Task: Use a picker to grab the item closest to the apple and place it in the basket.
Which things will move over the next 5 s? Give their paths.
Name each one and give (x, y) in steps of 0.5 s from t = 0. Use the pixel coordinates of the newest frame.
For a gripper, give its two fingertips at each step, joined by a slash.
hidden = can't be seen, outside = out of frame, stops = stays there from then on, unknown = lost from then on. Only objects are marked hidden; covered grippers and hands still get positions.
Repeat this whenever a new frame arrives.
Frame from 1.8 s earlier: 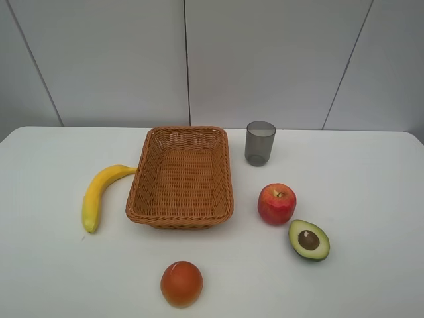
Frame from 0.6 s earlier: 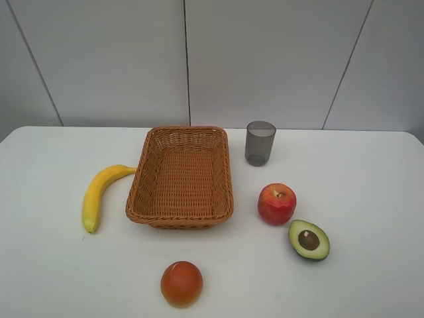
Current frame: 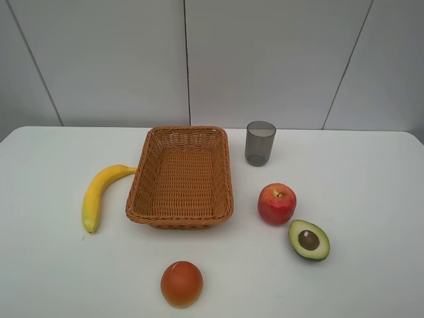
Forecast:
halved avocado: (309, 240) (309, 240) (309, 240) (309, 240) (309, 240) (309, 240) (309, 240) (309, 240) (311, 240) (315, 240) (320, 242)
black robot gripper: outside outside (396, 166)/(423, 160) (359, 183)/(406, 177) (306, 211)/(359, 202) (295, 231)/(345, 223) (291, 248)/(339, 240) (289, 254)/(337, 246) (293, 252)/(332, 244) (298, 252)/(333, 244) (303, 254)/(339, 246)

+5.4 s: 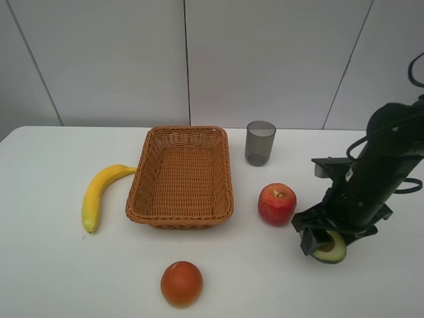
halved avocado: (323, 242) (322, 211) (282, 152) (215, 128) (204, 148) (193, 169) (191, 173) (190, 174) (185, 174) stops
black robot gripper: (306, 254)/(343, 246) (303, 224)/(341, 215) (265, 168)/(297, 157) (201, 139)/(225, 129) (191, 160)/(212, 149) (181, 181)/(199, 169) (179, 185)/(196, 172) (176, 186)/(195, 172) (170, 181)/(190, 162) (170, 174)/(189, 156) (171, 172)/(190, 153)

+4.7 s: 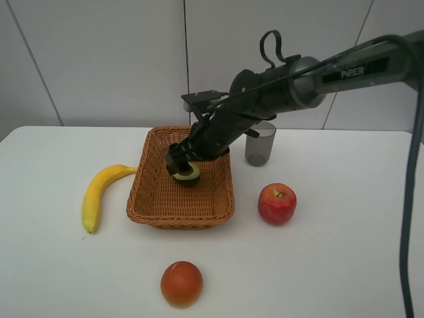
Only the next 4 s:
black robot gripper: (170, 174)/(189, 156) (172, 171)/(191, 151) (198, 159)/(221, 138) (267, 180)/(294, 150) (352, 240)/(391, 186) outside outside outside outside

